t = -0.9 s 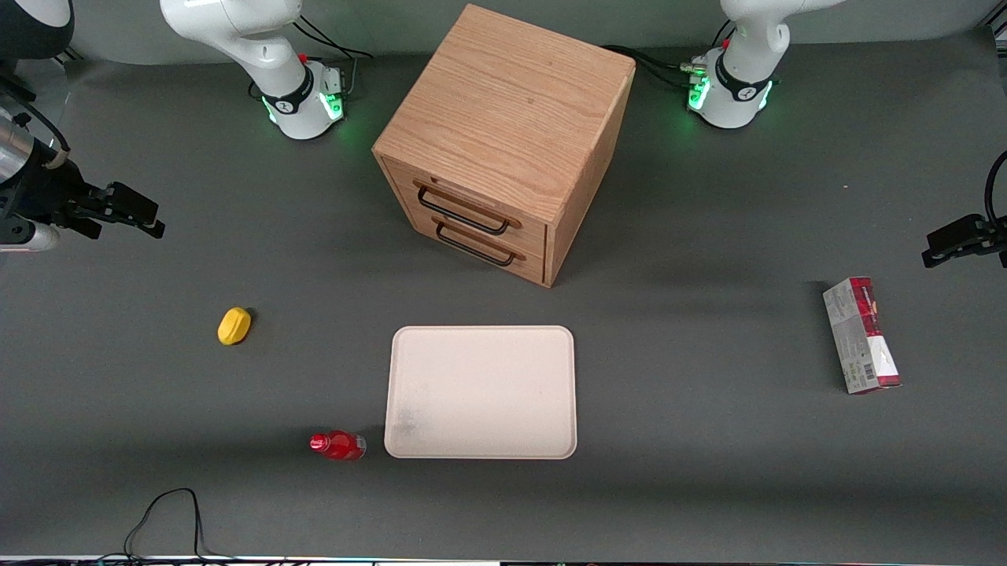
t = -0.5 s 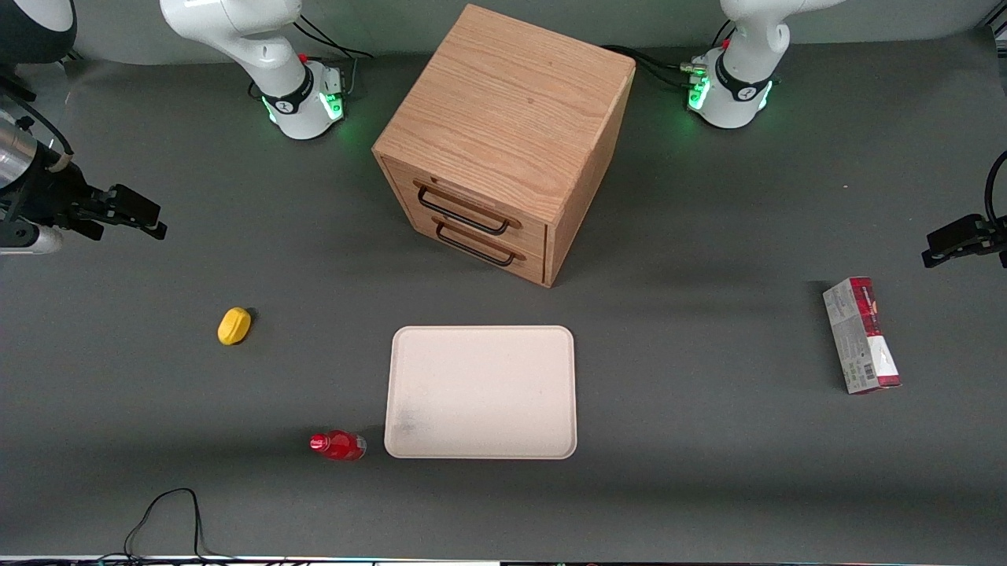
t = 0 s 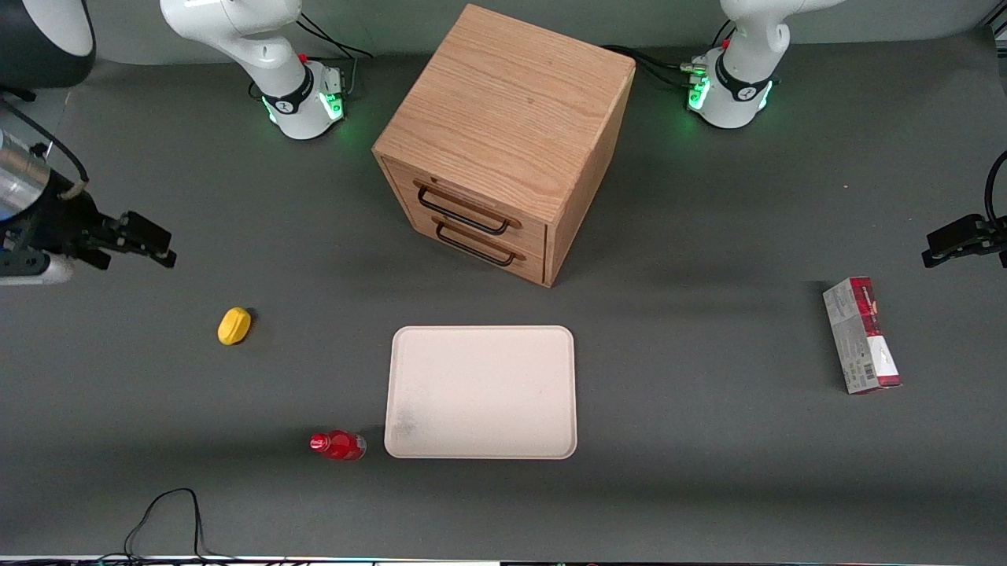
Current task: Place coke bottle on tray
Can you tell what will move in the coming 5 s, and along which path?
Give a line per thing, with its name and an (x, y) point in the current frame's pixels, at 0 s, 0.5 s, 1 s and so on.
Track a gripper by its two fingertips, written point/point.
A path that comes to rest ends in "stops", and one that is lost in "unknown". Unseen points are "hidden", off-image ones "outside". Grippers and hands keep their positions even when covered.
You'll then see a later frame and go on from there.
red coke bottle: (338, 445) (338, 445) (338, 445) (338, 445) (336, 446) (316, 434) (286, 414) (294, 391) (357, 393) (393, 402) (393, 408)
gripper: (113, 267)/(173, 265) (180, 381)/(241, 374) (277, 443)/(328, 436) (301, 445)/(347, 437) (314, 445)/(335, 442) (315, 445)/(332, 443) (280, 434)/(299, 432) (260, 383)/(282, 382) (354, 389)/(374, 388) (375, 397)/(393, 396) (379, 403)/(396, 402)

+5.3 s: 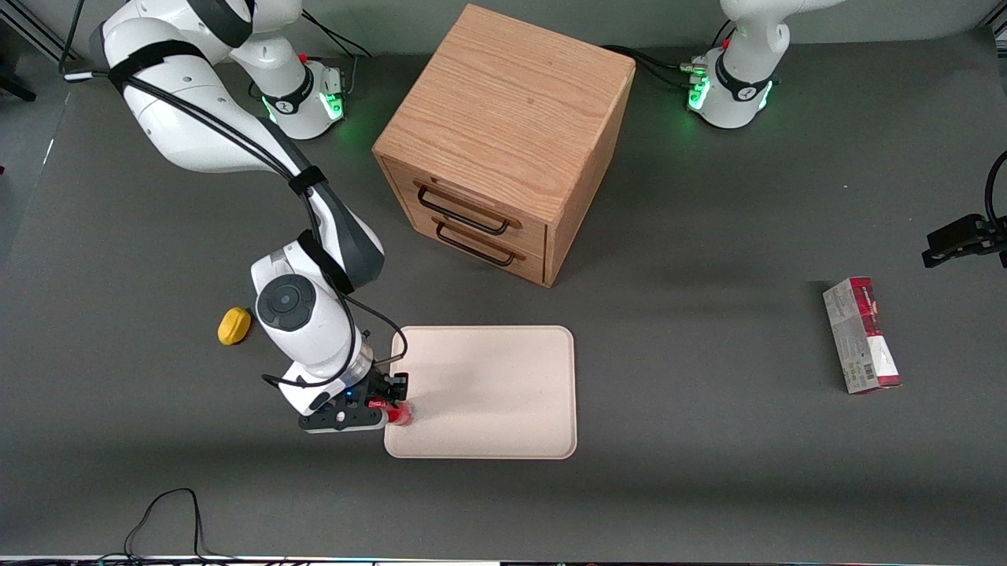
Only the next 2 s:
gripper: (374, 407)/(398, 405) (349, 411)/(399, 408) (216, 344)/(276, 335) (107, 236)/(169, 229) unknown

